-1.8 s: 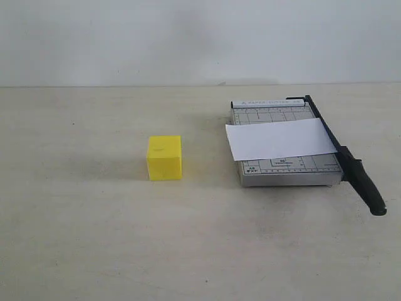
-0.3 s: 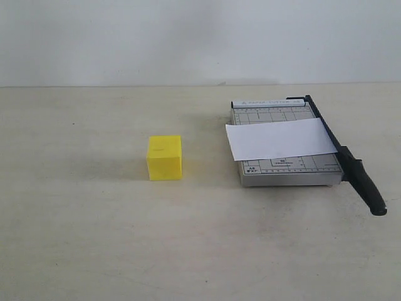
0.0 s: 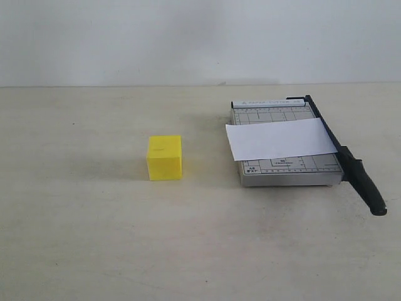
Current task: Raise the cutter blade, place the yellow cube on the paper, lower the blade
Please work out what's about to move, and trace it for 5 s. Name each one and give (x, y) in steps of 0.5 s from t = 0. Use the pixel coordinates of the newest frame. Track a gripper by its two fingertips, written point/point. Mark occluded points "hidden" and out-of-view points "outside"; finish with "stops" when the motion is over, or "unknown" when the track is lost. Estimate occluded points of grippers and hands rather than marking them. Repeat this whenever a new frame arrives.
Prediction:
black cutter blade arm with handle: (352, 166) (352, 166) (352, 166) (352, 166) (352, 166) (352, 166) (352, 166) (352, 166) (355, 142) (358, 118) (358, 113)
robot's right gripper: outside outside outside outside (394, 156)/outside (371, 176)/outside (361, 187)/(399, 185) (368, 191)/(386, 189) (383, 126)/(399, 125) (363, 101)/(400, 97) outside

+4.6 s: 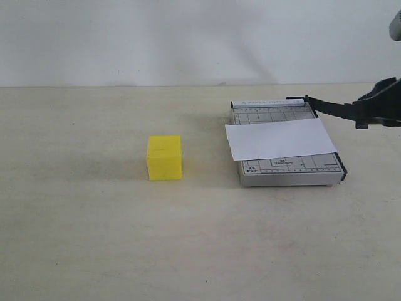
robot's left gripper: outside outside outside outside outside outside outside (103, 77)/(109, 79) (210, 98)/(215, 101) (222, 115)/(227, 118) (258, 111)/(263, 114)
robot's right gripper: (373, 92)/outside outside outside outside stops

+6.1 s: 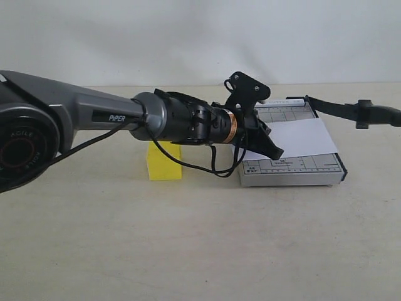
white paper strip: (280, 139) (301, 140) (297, 135) stops
robot's left gripper: (264, 131)/(269, 134) (283, 131)/(288, 135) (278, 111)/(287, 117) (218, 71)/(250, 83) (150, 59)/(186, 71) (107, 129)/(149, 129) (104, 140)/(153, 130) (115, 139)/(172, 130) (125, 128)/(180, 120) (131, 136)/(185, 132) (137, 138)/(189, 135)

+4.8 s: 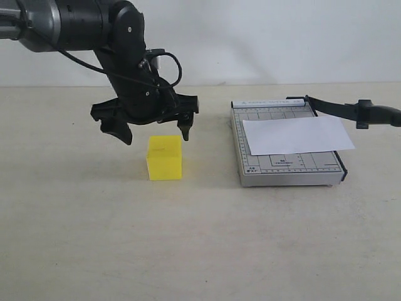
yellow cube: (164, 157) (164, 157) (164, 157) (164, 157) (164, 157) (173, 145) (212, 113) (251, 98) (267, 102) (267, 106) (267, 107)
robot's left gripper: (133, 141)/(186, 138) (136, 143)/(187, 143) (137, 149)/(187, 150) (143, 148)/(191, 149) (144, 160)/(192, 160) (156, 159)/(187, 158) (207, 97)/(239, 102) (241, 95)/(274, 98) (259, 103)/(292, 106) (254, 105)/(287, 109) (257, 102)/(290, 106)

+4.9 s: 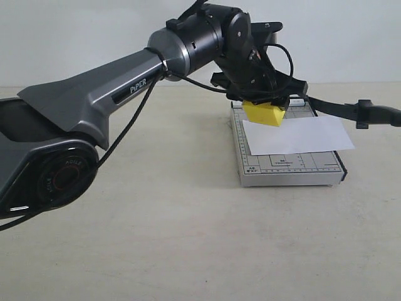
yellow cube: (265, 105) (271, 113) (274, 121) (277, 121) (282, 121) (286, 125) stops
robot's left gripper: (255, 103)/(287, 107) (263, 121)/(295, 125) (264, 117)/(295, 124) (269, 119)/(300, 124) (275, 118)/(307, 122) (275, 118)/(313, 122) (280, 94)/(320, 97) (253, 37)/(256, 37) outside outside outside

